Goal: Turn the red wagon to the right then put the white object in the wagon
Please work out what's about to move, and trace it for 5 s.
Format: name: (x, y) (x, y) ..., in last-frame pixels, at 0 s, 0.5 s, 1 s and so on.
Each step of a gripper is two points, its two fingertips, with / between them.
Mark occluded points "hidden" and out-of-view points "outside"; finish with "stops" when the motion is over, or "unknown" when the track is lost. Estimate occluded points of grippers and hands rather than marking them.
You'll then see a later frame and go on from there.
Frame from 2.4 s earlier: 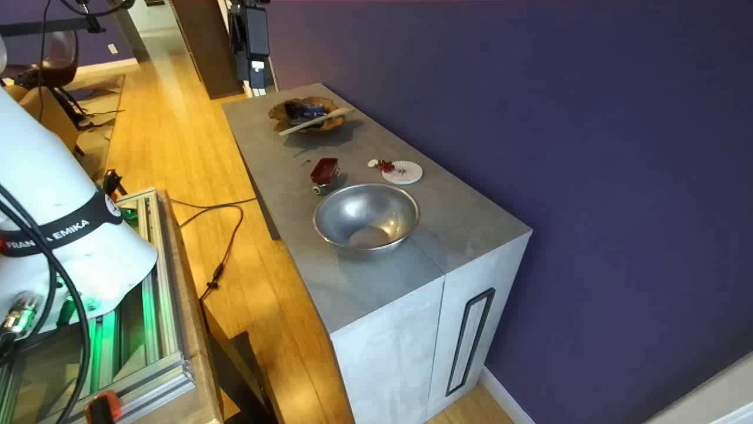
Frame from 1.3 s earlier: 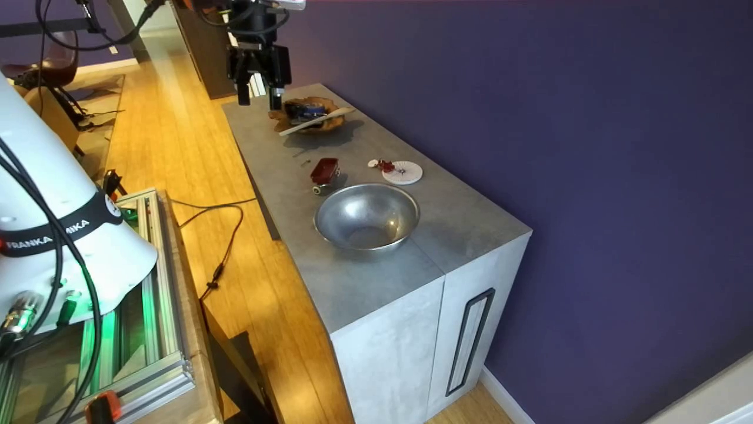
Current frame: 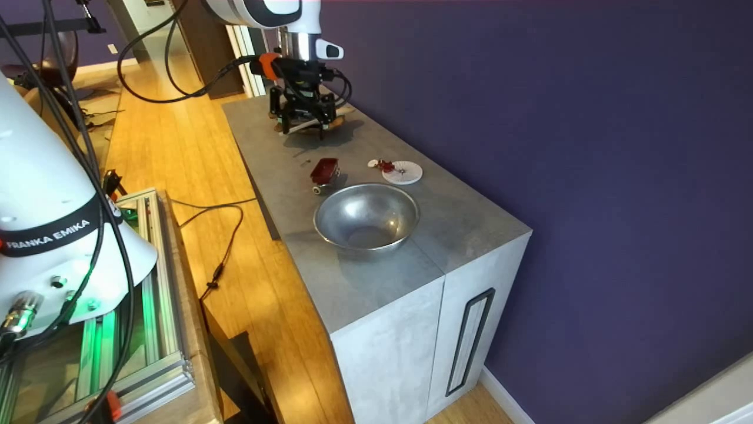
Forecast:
red toy wagon: (326, 174) (326, 174) (326, 174) (326, 174) (326, 174) (326, 174) (326, 174) (326, 174) (332, 174) (326, 164) (322, 158)
gripper: (322, 138)/(289, 134) (329, 149)/(302, 137) (335, 159)/(312, 146) (335, 165)/(312, 153) (343, 167)/(314, 161) (341, 164)/(311, 161) (347, 166)/(316, 166) (350, 170)/(320, 170) (347, 173)/(329, 173) (345, 166)/(328, 164) (337, 158)/(324, 152)

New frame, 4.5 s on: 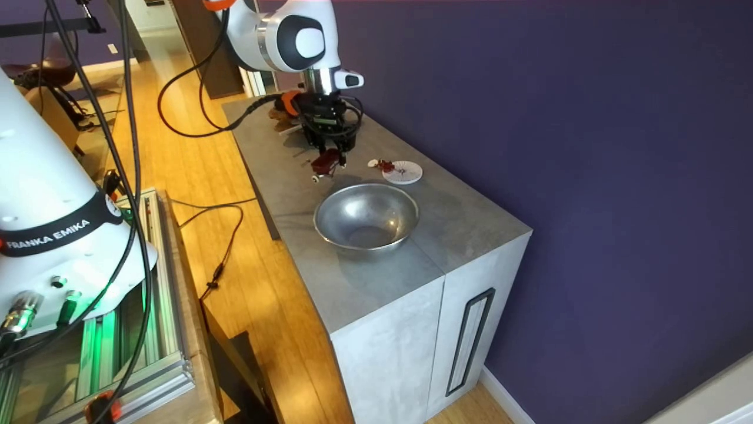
red toy wagon: (326, 164) (322, 157) (335, 162) (339, 166) (339, 169) stops
gripper: (344, 165)/(327, 163) (337, 158)/(325, 152) (352, 168)/(345, 159) (352, 173)/(349, 163) (351, 176)/(349, 165) (352, 178)/(350, 167) (352, 177)/(349, 162) (350, 167)/(342, 151) (346, 155)/(328, 146) (333, 148)/(307, 144) (330, 148)/(302, 146)

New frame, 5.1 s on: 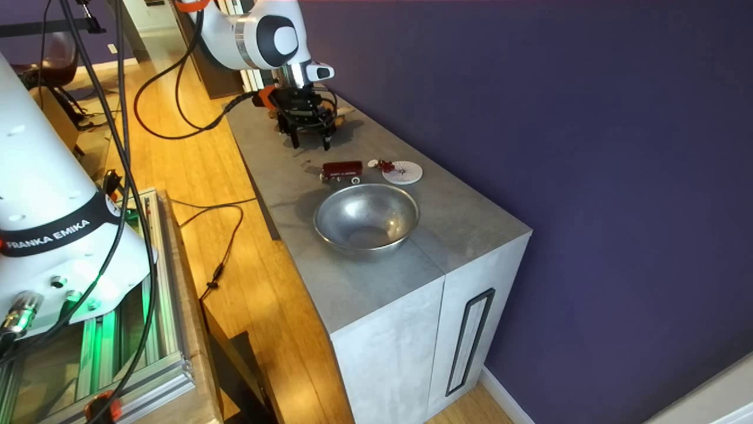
tiny whitish object: (307, 163) (307, 163) (307, 163) (308, 163) (311, 164) (312, 164) (314, 165) (321, 161) (329, 155) (328, 159) (329, 162)
gripper: (327, 149)/(299, 147) (323, 153)/(294, 152) (326, 156)/(299, 155) (323, 161)/(306, 160) (322, 161)/(309, 161) (322, 161)/(309, 161) (319, 161)/(316, 161) (324, 156)/(321, 156) (334, 151)/(331, 151) (333, 157)/(331, 156) (333, 159)/(331, 158)

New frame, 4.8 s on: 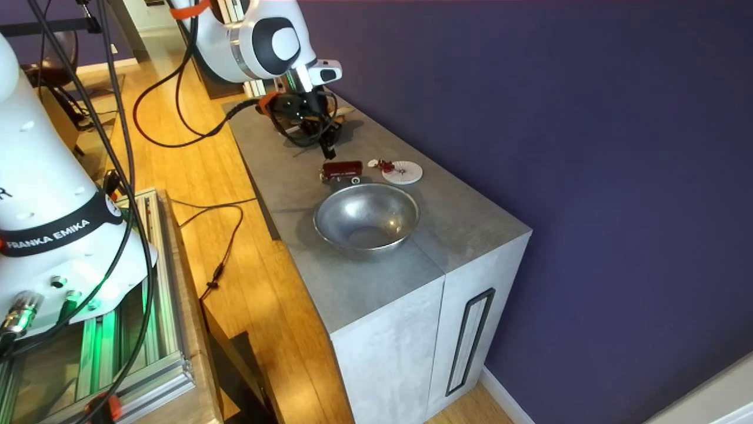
gripper: (332, 157)/(330, 157) (338, 158)/(337, 157) (339, 159)/(337, 158) (339, 160)/(337, 159) (340, 163)/(339, 162) (342, 165)/(341, 164) (348, 165)/(337, 158) (350, 156)/(332, 145) (338, 148)/(322, 138) (337, 135)/(322, 127) (329, 132)/(315, 124)

